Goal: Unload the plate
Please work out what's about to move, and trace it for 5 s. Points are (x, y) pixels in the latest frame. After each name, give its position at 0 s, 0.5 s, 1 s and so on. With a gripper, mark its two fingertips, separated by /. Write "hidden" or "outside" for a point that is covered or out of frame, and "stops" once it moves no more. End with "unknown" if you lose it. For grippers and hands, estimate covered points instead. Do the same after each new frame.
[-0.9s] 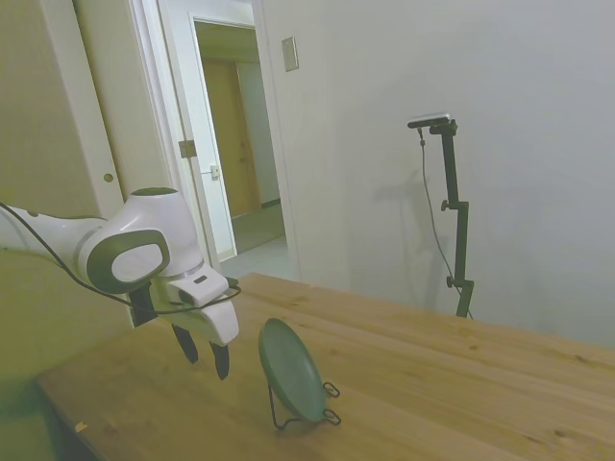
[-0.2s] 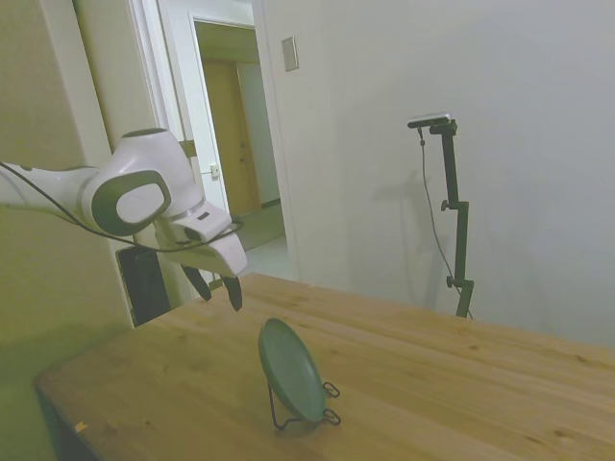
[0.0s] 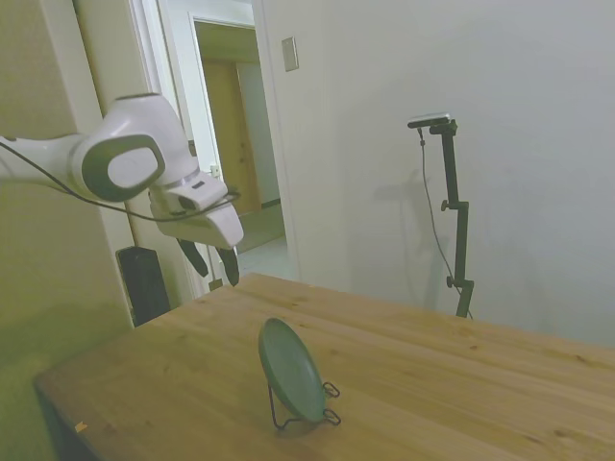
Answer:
green plate: (292, 370) (292, 370) (292, 370) (292, 370) (292, 370) (292, 370) (292, 370) (293, 370) (296, 371) (302, 371) (296, 328)
black wire plate stand: (300, 392) (300, 392) (300, 392) (300, 392) (300, 392) (300, 392) (300, 392) (300, 392) (305, 394) (317, 404) (319, 404)
gripper: (235, 281)/(207, 273) (236, 286)/(203, 275) (282, 322)/(241, 312) (302, 341)/(256, 330) (299, 345)/(255, 331) (282, 341)/(240, 326) (276, 343)/(233, 325) (272, 346)/(245, 333) (271, 349)/(259, 343) (271, 340)/(271, 340) (253, 296)/(253, 296)

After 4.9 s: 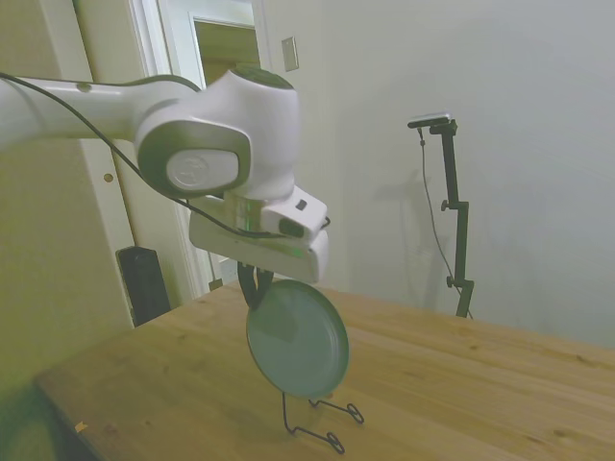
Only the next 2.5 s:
green plate: (297, 339) (293, 284) (323, 311) (342, 334) (346, 348) (348, 353)
gripper: (258, 307)/(258, 307) (256, 254)/(256, 254) (301, 265)/(301, 265) (315, 314)/(315, 314) (318, 335)/(318, 335) (318, 327)/(318, 327)

